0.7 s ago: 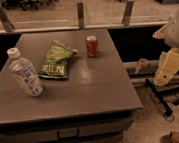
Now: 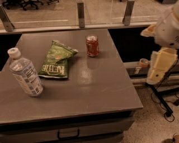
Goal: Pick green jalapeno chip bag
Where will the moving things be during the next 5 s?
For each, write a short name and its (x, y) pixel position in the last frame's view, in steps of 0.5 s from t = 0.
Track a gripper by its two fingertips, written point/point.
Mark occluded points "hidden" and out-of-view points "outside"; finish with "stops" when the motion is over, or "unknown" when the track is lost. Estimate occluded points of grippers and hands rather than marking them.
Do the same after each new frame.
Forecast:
green jalapeno chip bag: (57, 60) (57, 60) (57, 60) (57, 60) (57, 60) (57, 60) (57, 60) (57, 60) (55, 59) (52, 56) (54, 48)
robot gripper with yellow fingers: (141, 34)/(150, 83) (101, 32)/(121, 79) (86, 30)/(111, 77) (82, 29)/(106, 74) (72, 28)/(96, 70) (62, 30)/(86, 66) (54, 32)/(77, 63) (47, 37)/(69, 62) (48, 47)/(64, 62) (51, 49)/(59, 58) (56, 41)/(61, 48)

